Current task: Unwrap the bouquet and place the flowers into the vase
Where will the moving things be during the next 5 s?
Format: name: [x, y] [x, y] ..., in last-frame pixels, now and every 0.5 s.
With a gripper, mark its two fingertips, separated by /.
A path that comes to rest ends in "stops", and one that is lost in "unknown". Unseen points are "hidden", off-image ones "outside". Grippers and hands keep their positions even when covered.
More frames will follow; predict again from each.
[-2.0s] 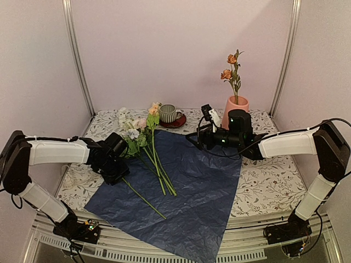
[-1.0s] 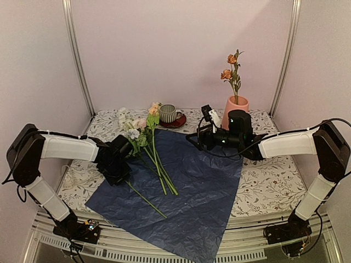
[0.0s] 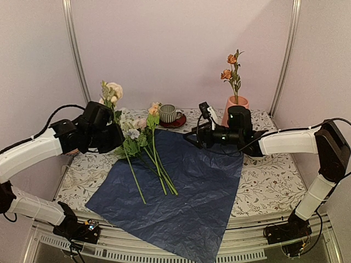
peach rose stem: [121, 138] [137, 121] [150, 109] [156, 110] [176, 101] [224, 67] [257, 33] [248, 52] [238, 76] [233, 88] [233, 88]
robot's left gripper: [123, 140]/[124, 140] [146, 129]/[146, 129] [155, 131]/[156, 131] [157, 132]/[158, 133] [144, 123]/[152, 133] [127, 117]/[138, 126] [127, 118]/[139, 127] [127, 118]/[139, 127] [125, 118]/[138, 126] [125, 121]/[139, 128] [132, 133]/[147, 136]
robot's right gripper: [184, 137]/[192, 131] [168, 129]/[171, 124] [154, 123]/[156, 117] [151, 124]/[152, 122] [174, 114]/[175, 114] [219, 75]/[220, 74] [260, 23]/[262, 23] [241, 47]/[243, 46] [240, 79]/[246, 79] [239, 78]/[257, 80] [223, 77]/[235, 71]

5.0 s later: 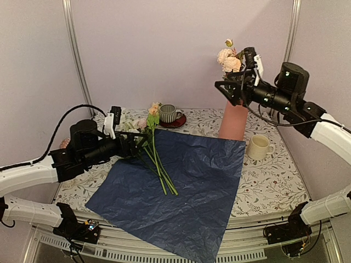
yellow-orange poppy stem: [155, 147] [155, 147] [155, 147] [155, 147] [155, 147] [156, 146] [156, 140] [154, 126] [153, 113] [152, 99] [152, 87]
robot's left gripper: [133, 134]/[146, 136] [136, 150]/[145, 146] [148, 152]/[156, 148] [150, 154]/[156, 152] [152, 156]/[155, 155] [155, 155]/[156, 155] [153, 146]/[153, 145] [151, 138]/[151, 138] [149, 126]/[149, 126] [144, 116]/[144, 116] [143, 120]/[143, 120]
robot's right gripper: [216, 84]/[227, 76] [192, 130]/[202, 122] [190, 145]/[201, 138] [190, 143]/[200, 136] [190, 143]/[200, 136] [190, 143]/[200, 136] [190, 143]/[200, 136] [190, 143]/[200, 136] [190, 143]/[200, 136] [190, 143]/[200, 136] [192, 132]/[201, 124]

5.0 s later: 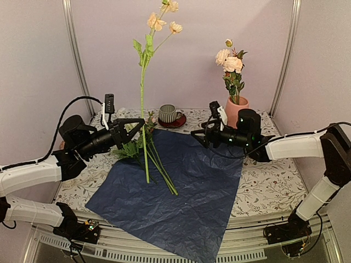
yellow-orange poppy stem: [151, 87] [161, 90] [170, 93] [179, 96] [183, 96] [183, 95] [192, 93] [219, 77] [247, 46] [263, 22] [262, 20]
robot's left gripper: [143, 120]/[143, 120] [149, 123]/[149, 123] [156, 129]/[156, 129] [164, 134]/[164, 134] [166, 136]/[166, 136] [167, 136]/[167, 136] [165, 132]/[170, 141] [149, 122]/[159, 132] [143, 125]/[155, 130] [139, 124]/[151, 128] [139, 126]/[151, 132]
robot's right gripper: [191, 134]/[201, 126] [192, 124]/[201, 113] [191, 120]/[195, 111] [175, 122]/[176, 116] [167, 121]/[167, 118] [167, 120]/[166, 118] [171, 118]/[171, 117] [200, 104]/[200, 104] [234, 69]/[235, 69] [252, 48]/[252, 48] [256, 48]/[257, 48]

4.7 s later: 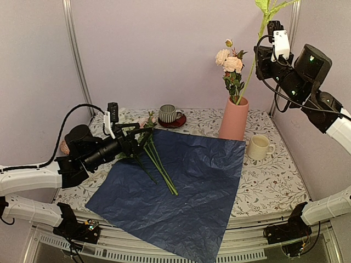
yellow-orange poppy stem: [265, 20] [259, 21] [259, 21] [256, 26] [249, 48] [243, 71] [240, 81] stops
robot's left gripper: [139, 125]/[151, 129] [139, 126]/[151, 133] [140, 128]/[154, 137] [141, 129]/[155, 138] [138, 131]/[154, 139] [131, 137]/[148, 139] [132, 153]/[143, 150] [134, 156]/[145, 153] [145, 155]/[154, 152] [154, 150]/[162, 146] [154, 153]/[161, 149]
robot's right gripper: [255, 48]/[256, 48] [253, 48]/[254, 48] [252, 47]/[253, 47] [250, 52]/[251, 52] [236, 82]/[250, 81] [234, 88]/[246, 86] [200, 128]/[208, 122] [181, 139]/[189, 135] [184, 151]/[192, 147] [191, 144]/[200, 140] [192, 143]/[201, 139]

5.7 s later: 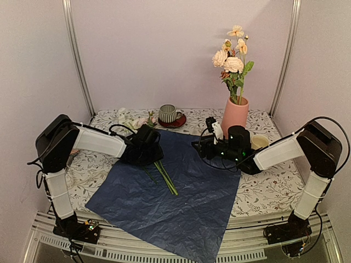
pink rose stem: [155, 151] [153, 144] [151, 136] [148, 127] [145, 118] [145, 113] [152, 110] [156, 110] [158, 111] [174, 100] [201, 81]
robot's left gripper: [156, 157]/[161, 154] [158, 159]/[162, 157] [159, 152]/[159, 152] [154, 137]/[154, 137] [149, 134]/[149, 134] [147, 139]/[147, 139] [153, 142]/[153, 142] [155, 145]/[155, 146] [157, 147]/[157, 148] [147, 137]/[153, 152] [128, 130]/[138, 144]
robot's right gripper: [192, 143]/[201, 139] [192, 143]/[201, 139] [192, 143]/[201, 139] [192, 143]/[201, 139] [191, 141]/[198, 135] [184, 128]/[189, 122] [163, 119]/[166, 112] [149, 128]/[152, 122] [148, 129]/[149, 126] [160, 123]/[161, 122] [191, 99]/[192, 99]

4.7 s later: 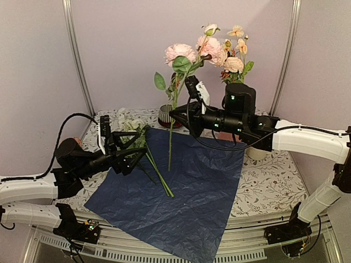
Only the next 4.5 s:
pink rose stem: [182, 94] [211, 74] [239, 55] [256, 40] [257, 35] [255, 44] [251, 63] [247, 81] [246, 88] [246, 89]
robot's left gripper: [139, 134]/[146, 149] [127, 131]/[138, 145] [131, 134]/[142, 147] [133, 136]/[144, 149] [134, 136]/[145, 150] [134, 136]/[145, 150] [134, 137]/[145, 150] [134, 137]/[145, 150] [134, 137]/[148, 147] [129, 139]/[146, 142]
robot's right gripper: [170, 114]/[171, 113] [202, 92]/[203, 91] [239, 63]/[240, 63] [245, 55]/[245, 55] [244, 46]/[245, 46] [254, 50]/[254, 50] [245, 74]/[246, 74] [243, 87]/[247, 87] [237, 93]/[252, 94] [247, 82]/[258, 83]

